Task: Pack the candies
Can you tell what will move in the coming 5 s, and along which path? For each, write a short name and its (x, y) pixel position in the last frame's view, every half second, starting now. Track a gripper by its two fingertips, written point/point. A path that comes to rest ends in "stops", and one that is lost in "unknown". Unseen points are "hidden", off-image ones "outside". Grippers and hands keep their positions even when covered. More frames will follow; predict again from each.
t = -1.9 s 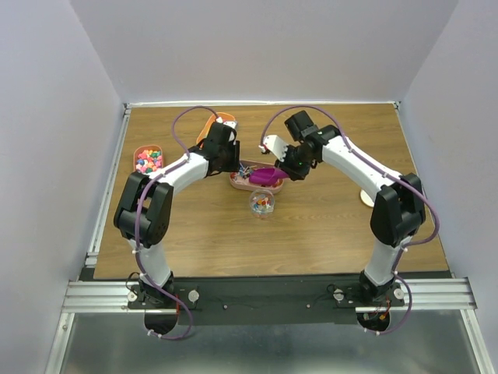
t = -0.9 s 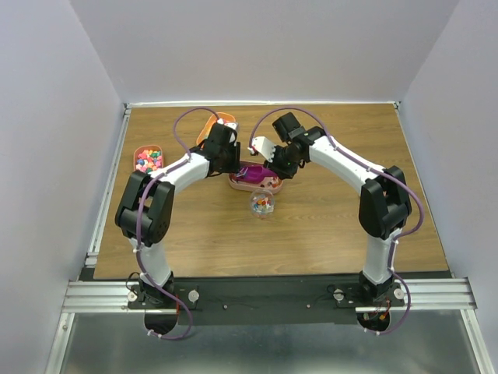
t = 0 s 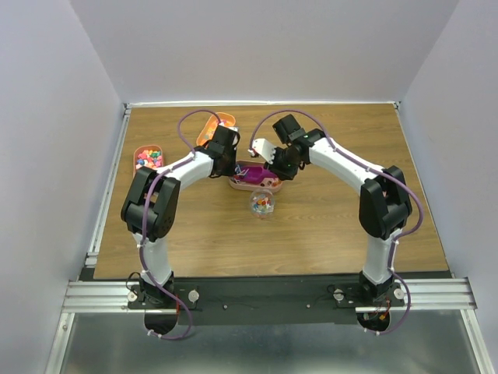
purple plastic scoop: (259, 173) (259, 173) (258, 174) (257, 174) (256, 175) (257, 175) (259, 175) (259, 170) (262, 165) (266, 161) (273, 161)
robot's left gripper: (231, 173)/(232, 173) (231, 173)/(231, 173) (229, 169)/(229, 169) (230, 165)/(234, 165) (230, 164)/(234, 164) (229, 162)/(234, 162) (227, 158)/(232, 158) (216, 147)/(221, 146) (198, 139)/(214, 138) (184, 133)/(208, 130) (168, 142)/(194, 138)
robot's right gripper: (280, 179)/(281, 174) (279, 184)/(280, 179) (278, 184)/(279, 179) (277, 183)/(278, 178) (275, 183)/(276, 178) (276, 184)/(278, 179) (277, 183)/(279, 178) (278, 178)/(280, 173) (282, 174)/(284, 169) (287, 172)/(290, 167) (297, 172)/(300, 167)

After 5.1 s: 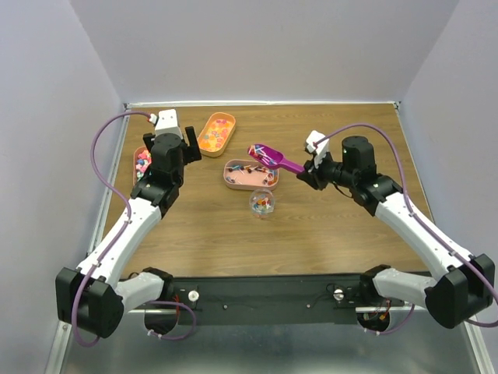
purple plastic scoop: (275, 161) (274, 182) (275, 185) (278, 186) (281, 187) (281, 193) (280, 200) (282, 207) (282, 213) stops
robot's right gripper: (297, 175)/(301, 170) (296, 196)/(299, 190) (297, 206)/(301, 201) (297, 205)/(301, 200) (298, 203)/(303, 199) (299, 210)/(304, 205) (298, 216)/(302, 212) (298, 222)/(302, 219) (297, 227)/(301, 224) stops

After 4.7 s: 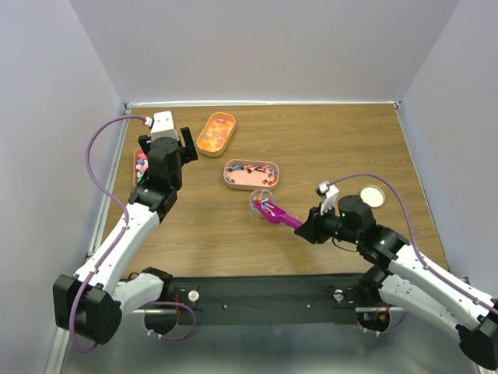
purple plastic scoop: (281, 215) (281, 216) (281, 216) (282, 216) (282, 216) (283, 215) (287, 203) (303, 180) (324, 176) stops
robot's left gripper: (160, 144)/(186, 139) (160, 144)/(186, 139) (160, 144)/(186, 139) (160, 144)/(186, 139) (159, 144)/(185, 139) (158, 143)/(184, 138) (156, 143)/(182, 138) (155, 143)/(181, 138) (158, 144)/(184, 139) (159, 144)/(185, 140) (171, 148)/(195, 146)
robot's right gripper: (296, 230)/(300, 227) (296, 229)/(300, 226) (295, 228)/(300, 226) (296, 227)/(301, 226) (295, 224)/(300, 222) (296, 223)/(302, 222) (297, 216)/(302, 214) (314, 198)/(321, 196) (321, 192)/(327, 193) (322, 187)/(330, 189) (316, 187)/(334, 191)

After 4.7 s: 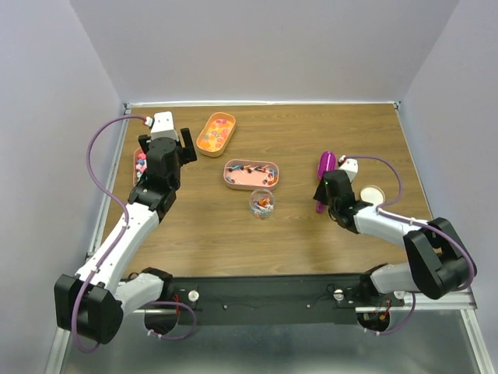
orange tray of gummy candies: (216, 134) (216, 134) (216, 134) (213, 137) (205, 146) (198, 154) (181, 164) (179, 168) stops
robot's left gripper: (161, 144)/(186, 140) (183, 153)/(206, 153) (211, 133)/(227, 135) (218, 138)/(229, 140) (225, 142)/(225, 142) (210, 160)/(210, 160) (195, 166)/(195, 166) (192, 169)/(192, 169) (187, 163)/(192, 163) (207, 149)/(226, 159) (241, 146)/(250, 156)
robot's right gripper: (319, 188)/(332, 191) (312, 183)/(332, 186) (310, 187)/(331, 185) (307, 194)/(327, 190) stops

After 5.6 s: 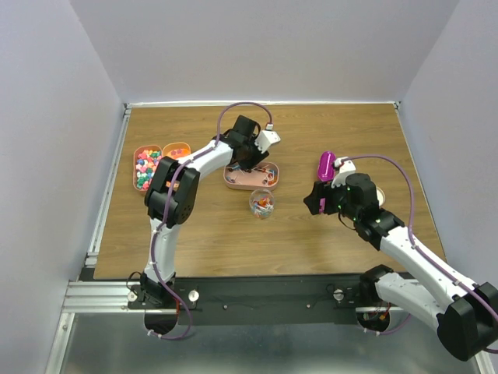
pink tray of lollipops: (251, 175) (257, 173) (249, 170) (224, 164) (212, 161) (209, 161) stops
robot's left gripper: (249, 159)/(254, 167) (253, 161)/(253, 162) (244, 162)/(244, 162) (209, 161)/(209, 161) (195, 161)/(195, 161) (192, 160)/(192, 160) (190, 162)/(194, 161) (182, 146)/(194, 144) (168, 153)/(190, 150) (168, 147)/(190, 146) (170, 148)/(191, 147)
robot's right gripper: (305, 199)/(325, 194) (305, 199)/(325, 195) (305, 200)/(325, 195) (305, 201)/(324, 196) (305, 201)/(324, 196) (305, 201)/(324, 196) (305, 200)/(324, 196) (322, 183)/(347, 187) (372, 193)/(390, 205) (378, 199)/(385, 206) (378, 201)/(379, 202)

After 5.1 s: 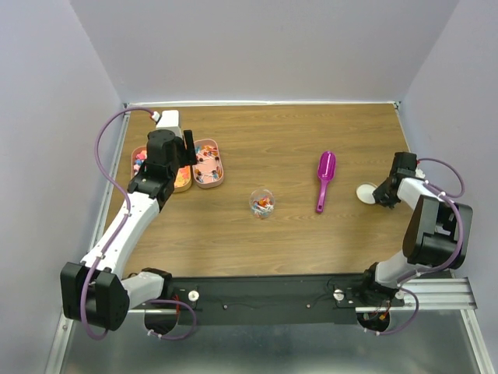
round white and gold jar lid: (368, 193) (338, 174) (292, 185) (282, 189) (280, 190) (278, 191) (276, 192) (262, 184) hidden (256, 196) hidden
robot's left gripper: (171, 148)/(192, 147) (212, 158)/(229, 161) (253, 180)/(267, 184) (266, 182)/(277, 186) (271, 186)/(277, 189) (272, 187)/(277, 190) (272, 189)/(273, 189) (253, 178)/(255, 179) (249, 185)/(251, 186) (255, 196)/(257, 197) (259, 195)/(259, 196)
robot's right gripper: (378, 202)/(378, 202) (352, 177)/(352, 177) (305, 181)/(305, 181) (293, 183)/(293, 183) (289, 183)/(289, 183) (288, 185)/(288, 185) (287, 186)/(289, 186) (280, 190)/(301, 181) (300, 187)/(324, 184) (331, 182)/(357, 187) (348, 180)/(374, 190)

